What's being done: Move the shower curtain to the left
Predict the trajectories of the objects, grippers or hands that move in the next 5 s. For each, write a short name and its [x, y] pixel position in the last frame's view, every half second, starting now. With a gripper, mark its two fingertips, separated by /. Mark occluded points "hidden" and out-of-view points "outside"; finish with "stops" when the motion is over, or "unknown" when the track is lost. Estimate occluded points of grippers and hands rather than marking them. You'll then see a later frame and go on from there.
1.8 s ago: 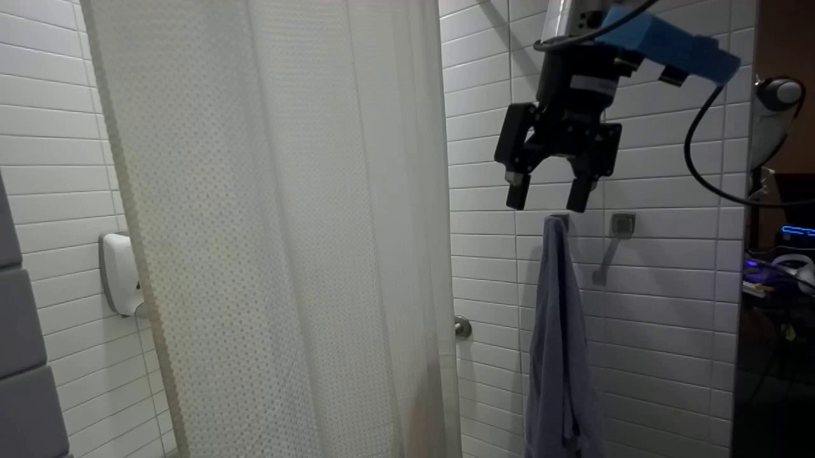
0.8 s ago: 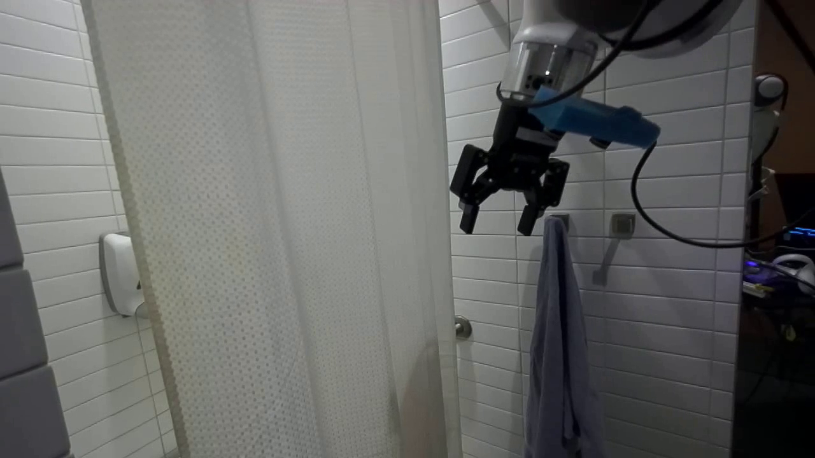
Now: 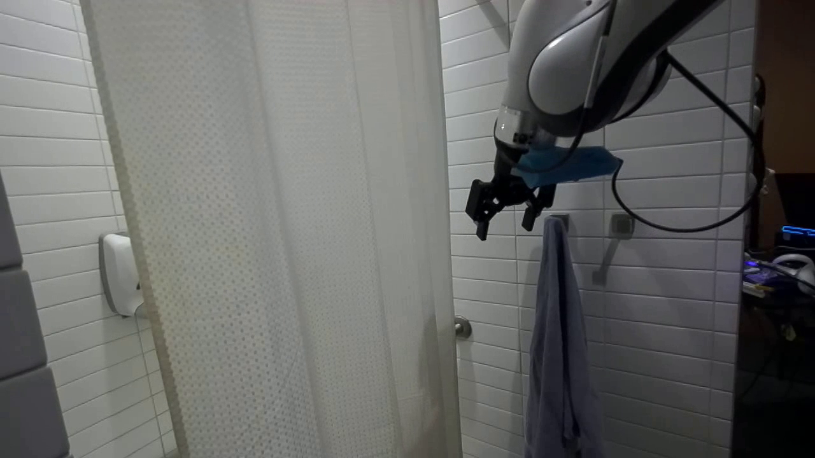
black two-finger robot gripper: [481, 238]/[527, 229] [481, 238]/[526, 229] [480, 235]/[523, 228] [481, 227]/[518, 225] [481, 219]/[513, 221] [455, 208]/[487, 214] [423, 199]/[459, 208] [422, 204]/[457, 212] [419, 217]/[452, 218] [435, 223]/[465, 218] [448, 225]/[478, 221]

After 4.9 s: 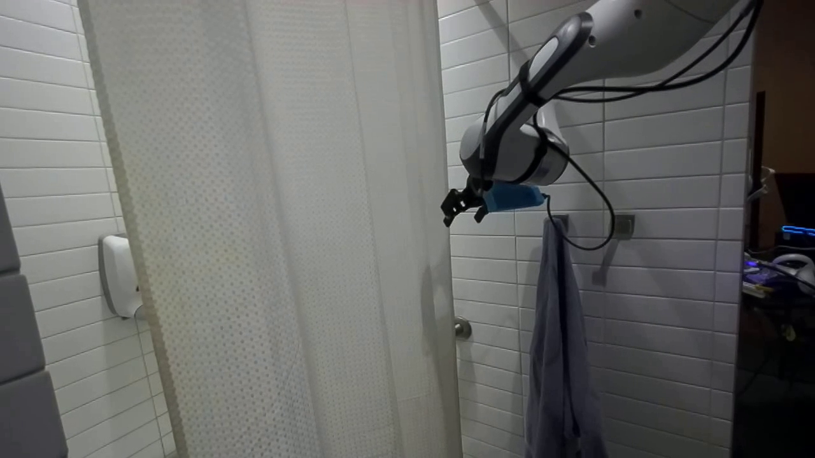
black two-finger robot gripper: [447, 225]/[478, 221] [446, 226]/[478, 223] [440, 232]/[471, 229] [430, 238]/[459, 237] [427, 233]/[450, 239] [426, 237]/[453, 237] [436, 242]/[447, 240] [446, 244]/[449, 239] [438, 248]/[441, 243] [427, 251]/[429, 245] [419, 252]/[421, 245]

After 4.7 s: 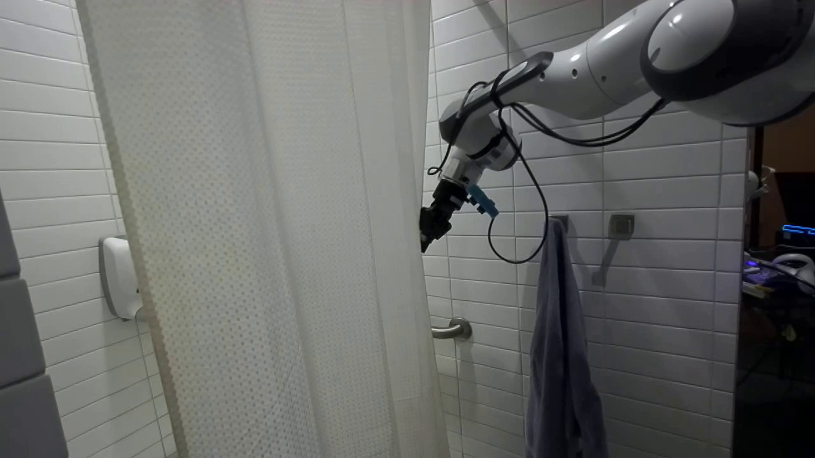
white shower curtain: [274, 224] [272, 224] [270, 224] [270, 224] [269, 224] [262, 224] [255, 224] [245, 224] [232, 224] [217, 224] [195, 224]
black two-finger robot gripper: [422, 252]/[423, 246] [416, 251]/[419, 245] [411, 251]/[414, 244] [411, 251]/[415, 245] [411, 252]/[415, 246] [398, 255]/[402, 250] [382, 258]/[387, 254] [364, 263]/[369, 259] [343, 272]/[348, 267] [322, 281]/[327, 275] [301, 289]/[306, 284]

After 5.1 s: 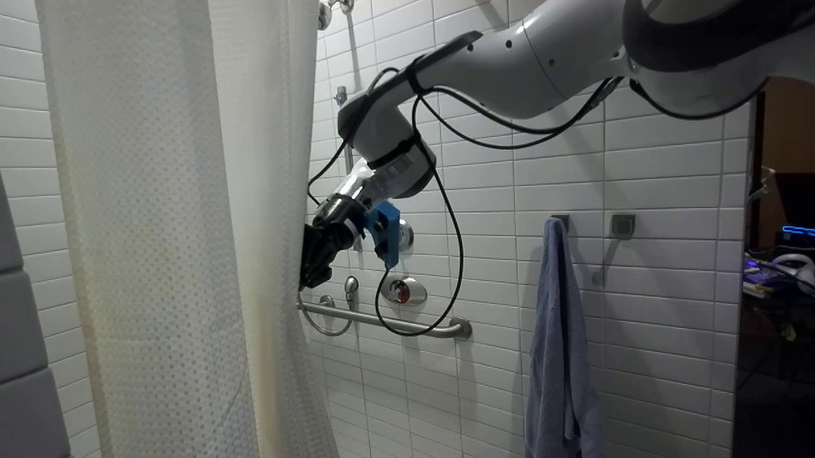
white shower curtain: [189, 224] [176, 224] [162, 224] [139, 224] [126, 224] [124, 224] [125, 225] [126, 225] [123, 225] [120, 225] [148, 224]
black two-finger robot gripper: [295, 291]/[301, 286] [272, 301]/[278, 296] [252, 312]/[259, 305] [228, 325]/[234, 318] [205, 329]/[214, 323] [200, 329]/[217, 321] [199, 329]/[219, 321] [197, 329]/[221, 321] [178, 334]/[205, 325] [128, 343]/[166, 335] [212, 323]/[237, 330]

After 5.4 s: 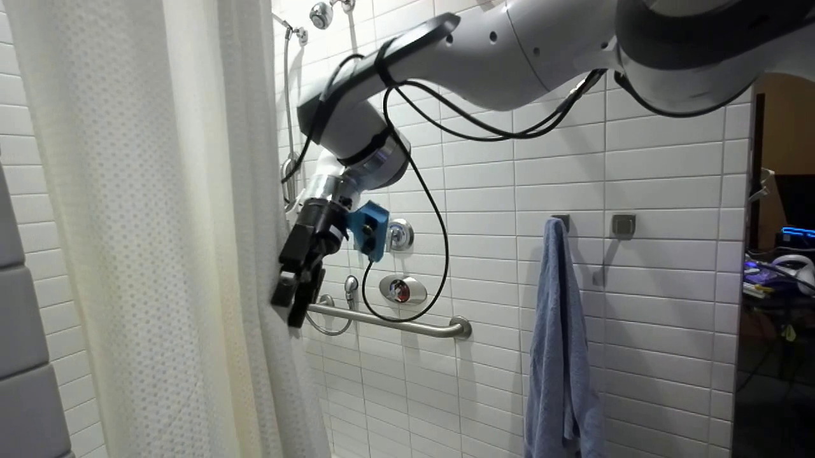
white shower curtain: [169, 224] [191, 228] [190, 231] [180, 232] [174, 231] [172, 231] [171, 230] [174, 230] stops
black two-finger robot gripper: [279, 307]/[294, 326] [347, 267]/[358, 282] [383, 245]/[397, 251] [353, 224]/[372, 237] [311, 204]/[330, 232] [301, 197]/[318, 229] [292, 191]/[305, 226] [306, 174]/[315, 213] [329, 153]/[333, 196] [352, 131]/[350, 179] [324, 156]/[331, 191]

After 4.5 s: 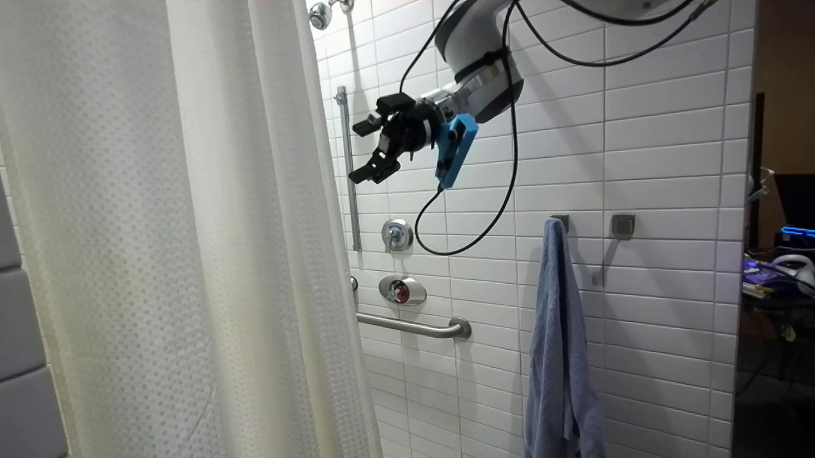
white shower curtain: [182, 230] [178, 230] [174, 230] [168, 230] [155, 229] [142, 226] [107, 228] [78, 232] [64, 234] [81, 234] [129, 232]
black two-finger robot gripper: [354, 130]/[352, 178] [322, 158]/[330, 191] [289, 187]/[308, 205] [260, 212]/[284, 217] [238, 231]/[256, 229] [198, 236]/[209, 235] [134, 243]/[145, 242] [62, 253]/[74, 252] [19, 260]/[39, 260] [61, 267]/[115, 261] [190, 277]/[218, 270]

